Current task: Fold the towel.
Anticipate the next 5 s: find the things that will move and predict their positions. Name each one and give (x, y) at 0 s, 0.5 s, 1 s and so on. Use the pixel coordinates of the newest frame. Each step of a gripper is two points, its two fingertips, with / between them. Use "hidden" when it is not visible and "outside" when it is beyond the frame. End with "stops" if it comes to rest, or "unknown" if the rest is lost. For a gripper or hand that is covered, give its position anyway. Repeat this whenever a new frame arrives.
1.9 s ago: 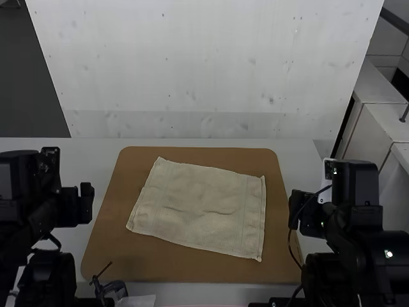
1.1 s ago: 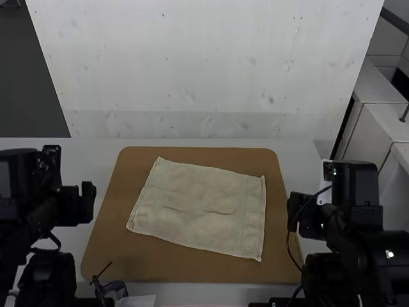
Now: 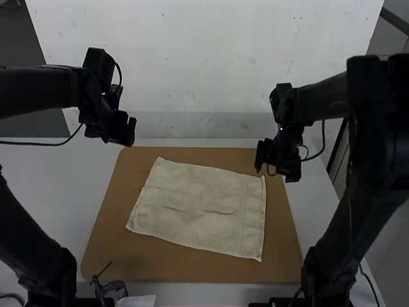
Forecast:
beige towel: (201, 207) (201, 207) (201, 207) (201, 207) (202, 205) (202, 199) (203, 194) (202, 196) (202, 197) (202, 199) (202, 201)
left gripper: (105, 141)/(130, 146) (109, 143)/(134, 147) (122, 151)/(146, 156) (133, 158)/(156, 164) (141, 159)/(160, 165) (145, 156)/(157, 159) (150, 152)/(154, 153) (146, 164)/(150, 165) (141, 176)/(145, 177) (138, 188)/(142, 189) (134, 194)/(143, 195)
right gripper: (258, 173)/(286, 182) (251, 186)/(275, 194) (255, 185)/(266, 189) (258, 185)/(261, 186) (258, 181)/(261, 182) (259, 171)/(262, 172) (259, 161)/(263, 162) (259, 168)/(264, 169) (259, 174)/(264, 176) (259, 180)/(264, 182) (258, 184)/(265, 186)

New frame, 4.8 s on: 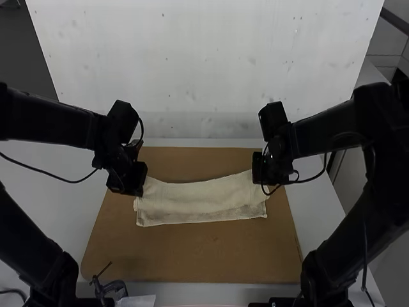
beige towel: (202, 200) (202, 202) (202, 204) (203, 205) (204, 205) (237, 200) (235, 198) (224, 197) (218, 196) (216, 196) (215, 197)
left gripper: (137, 195)/(141, 196) (130, 192)/(144, 194) (123, 189)/(148, 191) (120, 183)/(148, 184) (116, 182)/(145, 183) (111, 183)/(141, 184) (106, 185)/(135, 185) (100, 186)/(129, 185) (98, 186)/(127, 185) (98, 188)/(127, 187) (97, 191)/(126, 189)
right gripper: (259, 184)/(263, 185) (258, 184)/(268, 188) (257, 185)/(272, 190) (256, 201)/(269, 205) (258, 205)/(264, 207) (291, 195)/(295, 197) (265, 191)/(268, 193) (223, 189)/(227, 190) (201, 187)/(205, 188) (192, 175)/(202, 176) (188, 176)/(200, 177)

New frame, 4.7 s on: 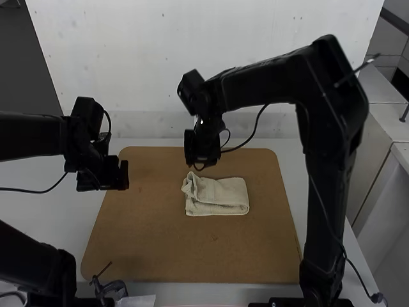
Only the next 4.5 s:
left gripper: (97, 190)/(127, 189) (97, 192)/(126, 190) (97, 193)/(125, 191) (96, 194)/(125, 192) (97, 181)/(125, 179) (93, 168)/(121, 167) (84, 151)/(111, 149) (75, 158)/(102, 156) (70, 178)/(98, 176) (72, 201)/(99, 200)
right gripper: (190, 168)/(204, 168) (187, 182)/(197, 182) (184, 196)/(191, 197) (185, 196)/(194, 197) (228, 151)/(247, 156) (270, 147)/(293, 153) (291, 173)/(314, 180) (292, 179)/(315, 185) (295, 192)/(319, 197) (298, 206)/(323, 210)

